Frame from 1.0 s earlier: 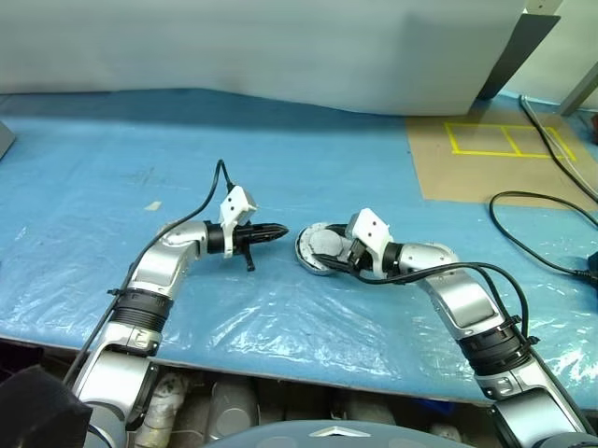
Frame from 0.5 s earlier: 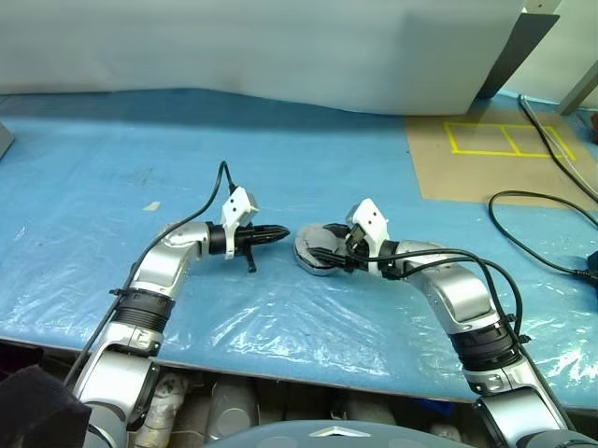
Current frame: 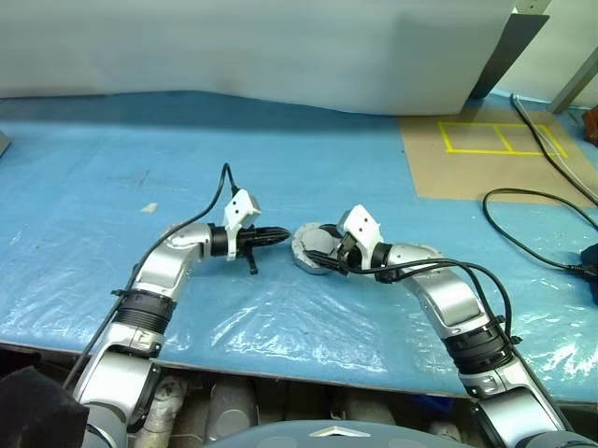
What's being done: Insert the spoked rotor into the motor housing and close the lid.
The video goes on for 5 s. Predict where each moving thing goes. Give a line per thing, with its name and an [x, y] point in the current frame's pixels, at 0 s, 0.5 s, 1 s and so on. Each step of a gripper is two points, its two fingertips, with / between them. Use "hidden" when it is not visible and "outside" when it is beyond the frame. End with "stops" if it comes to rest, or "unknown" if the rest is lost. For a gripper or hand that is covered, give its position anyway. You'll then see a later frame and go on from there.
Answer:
round silver motor lid: [316, 245] [312, 244] [314, 244] [317, 245] [319, 245] [317, 245] [310, 245] [307, 245] [303, 241] [298, 216] [294, 210]
round silver motor housing: [316, 249] [312, 248] [315, 249] [317, 251] [319, 251] [317, 251] [311, 250] [308, 249] [304, 244] [299, 219] [295, 213]
left gripper: [291, 234]/[288, 231] [295, 236]/[292, 234] [299, 241]/[296, 238] [302, 243]/[299, 240] [302, 242]/[299, 239] [300, 242]/[297, 239] [292, 241]/[290, 239] [290, 244]/[287, 242] [284, 247]/[280, 244] [278, 235]/[270, 229] [295, 225]/[286, 228]
right gripper: [304, 251]/[320, 227] [298, 250]/[314, 226] [301, 250]/[317, 226] [306, 248]/[326, 220] [320, 220]/[346, 200] [329, 252]/[335, 255] [323, 243]/[330, 248] [322, 245]/[328, 249] [320, 235]/[326, 242] [319, 209]/[324, 219] [316, 202]/[321, 211]

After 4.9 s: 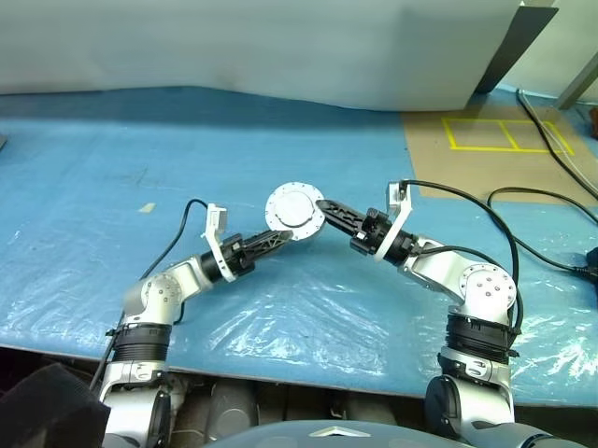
round silver motor lid: [294, 211] [294, 209] [295, 211] [295, 209] [297, 206] [268, 179] [219, 180] [195, 181] [193, 181] [186, 183] [181, 185]
round silver motor housing: [295, 214] [295, 211] [295, 213] [296, 211] [297, 208] [269, 182] [220, 184] [196, 186] [194, 187] [186, 189] [182, 190]
left gripper: [293, 232]/[283, 232] [303, 203]/[295, 212] [310, 199]/[301, 210] [309, 197]/[301, 207] [309, 193]/[301, 204] [279, 166]/[272, 179] [228, 168]/[223, 182] [175, 168]/[161, 184] [179, 163]/[153, 177] [290, 193]/[264, 183] [301, 193]/[275, 178]
right gripper: [316, 203]/[321, 212] [315, 200]/[320, 210] [314, 202]/[319, 211] [313, 197]/[318, 208] [312, 192]/[317, 205] [310, 194]/[315, 204] [306, 196]/[312, 205] [303, 198]/[309, 206] [312, 194]/[320, 200] [337, 186]/[358, 185] [341, 180]/[360, 178]

